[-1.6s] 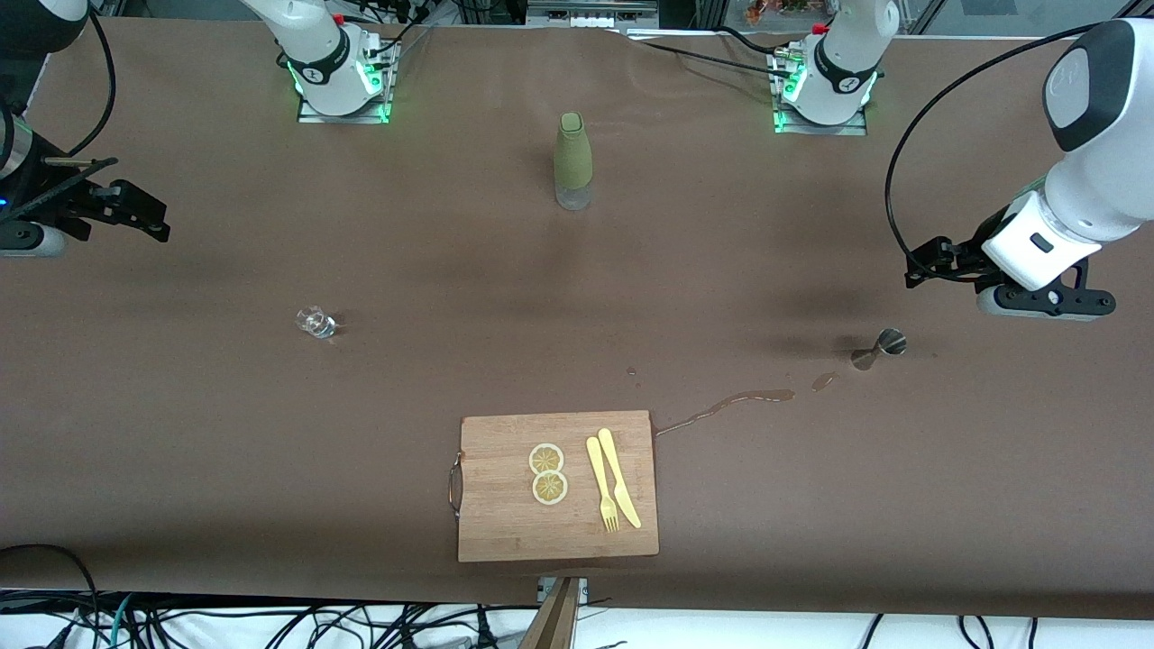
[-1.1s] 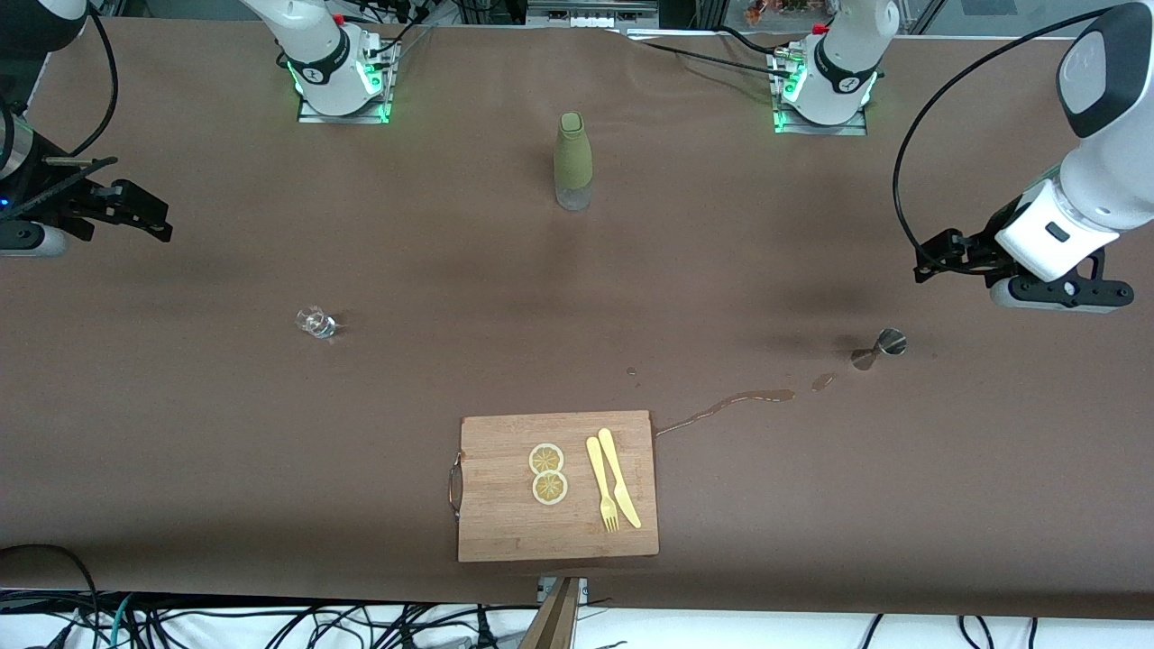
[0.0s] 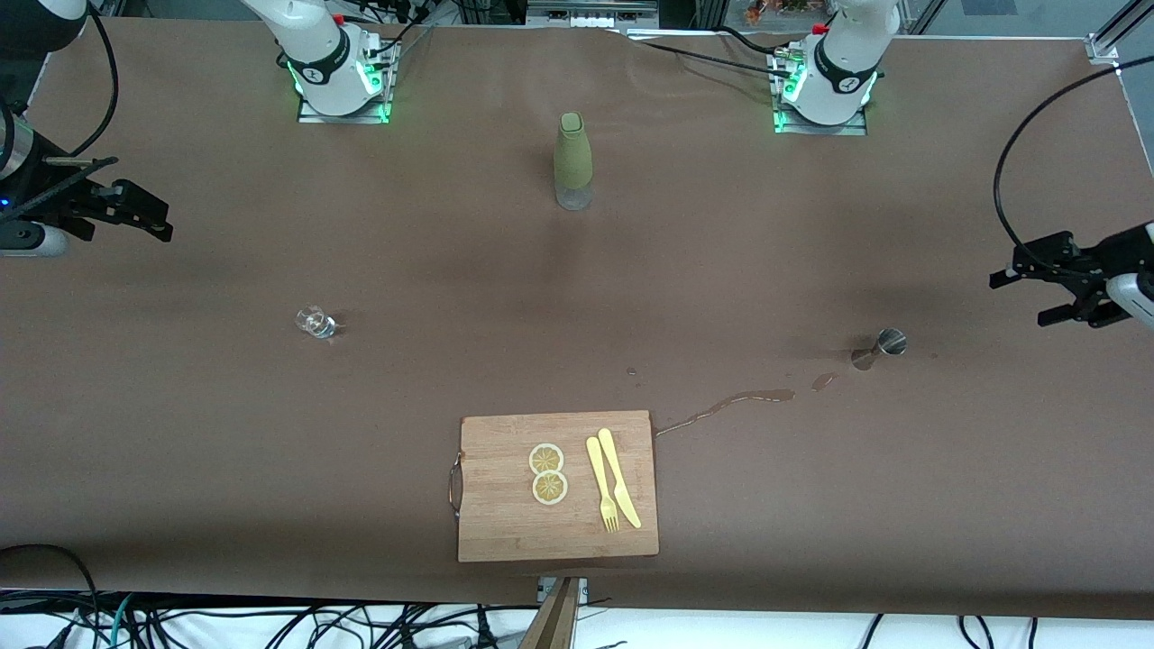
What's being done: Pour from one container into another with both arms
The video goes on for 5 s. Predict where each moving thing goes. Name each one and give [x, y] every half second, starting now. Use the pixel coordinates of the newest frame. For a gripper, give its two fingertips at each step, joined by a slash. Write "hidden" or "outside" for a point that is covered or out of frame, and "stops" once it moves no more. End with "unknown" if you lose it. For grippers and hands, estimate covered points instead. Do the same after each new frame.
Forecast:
small clear glass: [317, 323] [317, 323] [317, 323] [317, 323] [317, 323] [317, 323] [317, 323] [317, 323] [317, 323] [319, 326] [345, 332]
steel jigger: [878, 350] [878, 350] [878, 350] [878, 350] [878, 350] [878, 350] [878, 350] [878, 350] [866, 347] [854, 346] [806, 352]
robot's left gripper: [992, 284]/[1036, 319] [983, 304]/[1007, 353] [939, 320]/[951, 372] [907, 322]/[914, 372] [890, 329]/[899, 375] [868, 333]/[878, 379] [854, 335]/[862, 379] [845, 350]/[848, 368] [841, 353]/[842, 357] [828, 348]/[828, 352] [790, 354]/[790, 359]
robot's right gripper: [92, 234]/[164, 236] [98, 234]/[170, 232] [122, 267]/[183, 235] [171, 298]/[202, 246] [196, 322]/[206, 269] [235, 340]/[238, 289] [276, 346]/[277, 300] [300, 345]/[301, 300] [320, 349]/[320, 304] [328, 338]/[328, 315] [348, 344]/[346, 320]

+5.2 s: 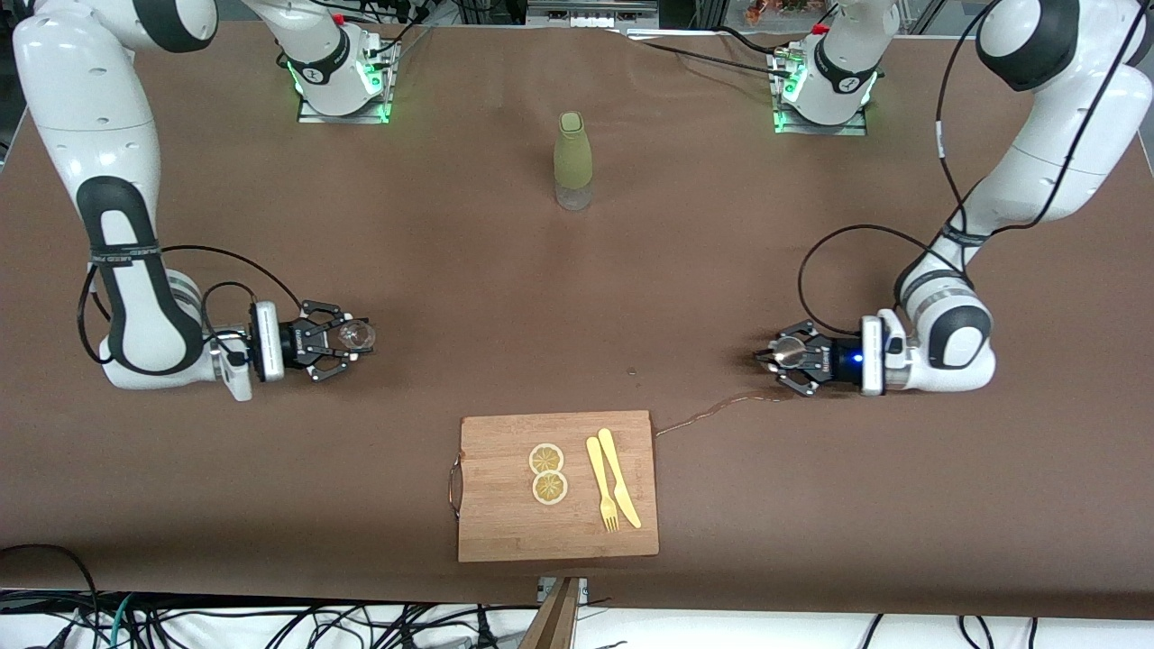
small clear glass: [359, 335] [422, 354] [492, 359] [536, 350] [557, 341] [577, 333] [595, 327] [601, 329] [607, 332] stops
steel jigger: [781, 355] [704, 342] [654, 336] [643, 348] [634, 349] [624, 349] [617, 350] stops
robot's left gripper: [753, 354]/[753, 359] [680, 335]/[680, 340] [633, 325]/[632, 330] [623, 346]/[623, 350] [622, 358]/[622, 362] [607, 355]/[606, 359] [599, 351]/[598, 355] [597, 349]/[597, 353] [591, 344]/[590, 348] stops
robot's right gripper: [370, 347]/[366, 322] [427, 365]/[425, 338] [489, 370]/[494, 343] [529, 360]/[537, 334] [547, 348]/[558, 323] [563, 337]/[575, 313] [570, 333]/[582, 310] [573, 334]/[587, 312] [573, 340]/[586, 318] stops

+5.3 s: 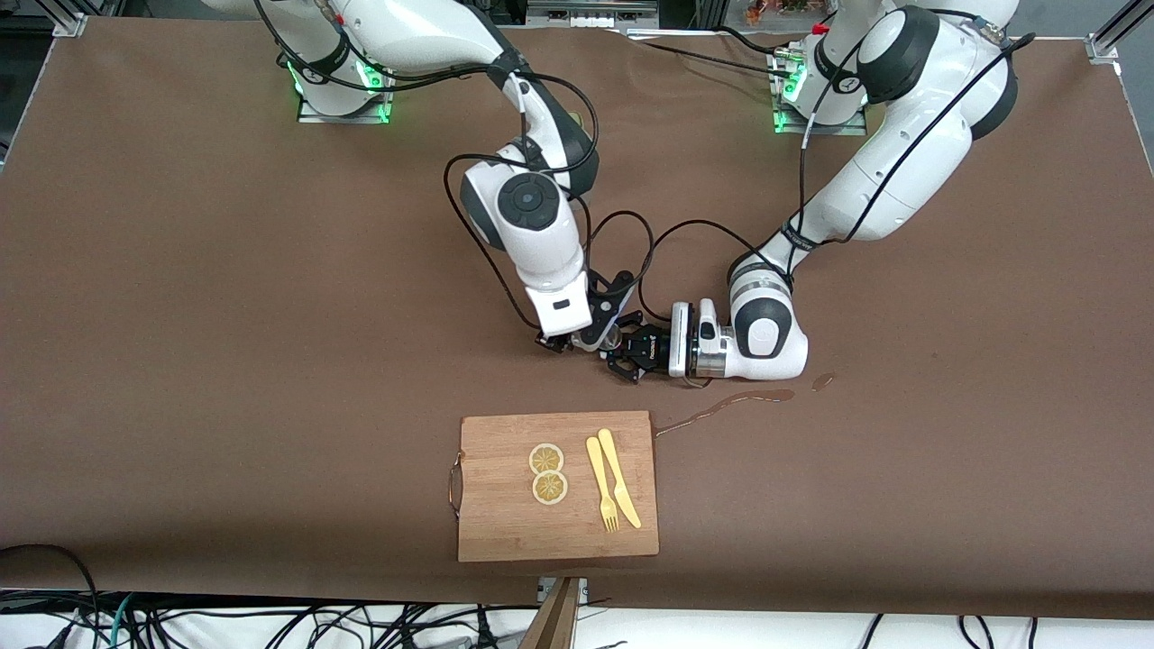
small clear glass: [606, 335] [575, 352] [513, 360] [443, 354] [366, 342] [320, 320] [311, 314] [307, 315] stops
steel jigger: [613, 348] [611, 347] [652, 371] [771, 395] [882, 383] [918, 373] [899, 371] [889, 358] stops
robot's left gripper: [587, 343]/[587, 347] [588, 346]/[588, 351] [628, 376]/[629, 380] [749, 406]/[750, 411] [858, 384]/[859, 388] [893, 378]/[894, 383] [870, 375]/[871, 380] [864, 364]/[865, 368] stops
robot's right gripper: [568, 347]/[582, 326] [557, 358]/[574, 336] [503, 369]/[519, 345] [444, 362]/[455, 336] [372, 354]/[378, 325] [329, 332]/[331, 303] [322, 327]/[322, 301] [317, 327]/[317, 302] [312, 335]/[313, 311] stops

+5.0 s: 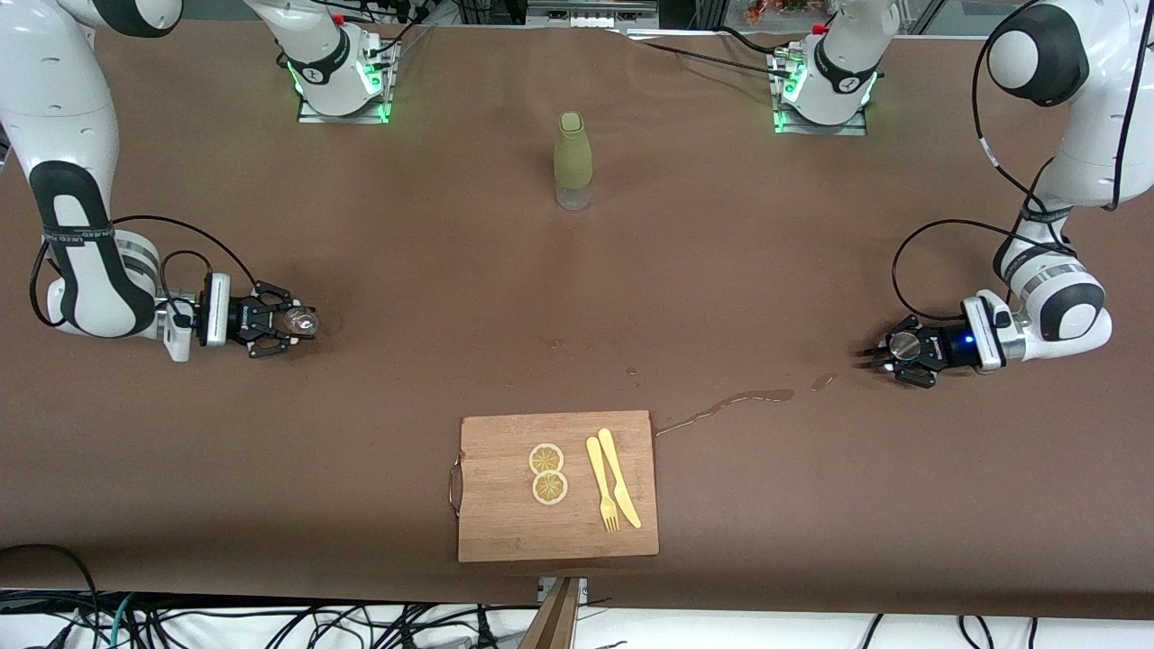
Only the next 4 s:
robot's left gripper: [865, 356]/[868, 366] [866, 340]/[877, 380] [882, 340]/[895, 385] [901, 335]/[915, 382] [927, 324]/[939, 372] [987, 305]/[1001, 358] [995, 290]/[1016, 342] [980, 257]/[1020, 291] [984, 220]/[1055, 231]
robot's right gripper: [311, 335]/[312, 312] [313, 341]/[314, 302] [310, 342]/[311, 297] [281, 340]/[283, 295] [231, 335]/[234, 287] [215, 329]/[236, 281] [252, 312]/[298, 274] [238, 257]/[301, 247] [116, 213]/[185, 221]

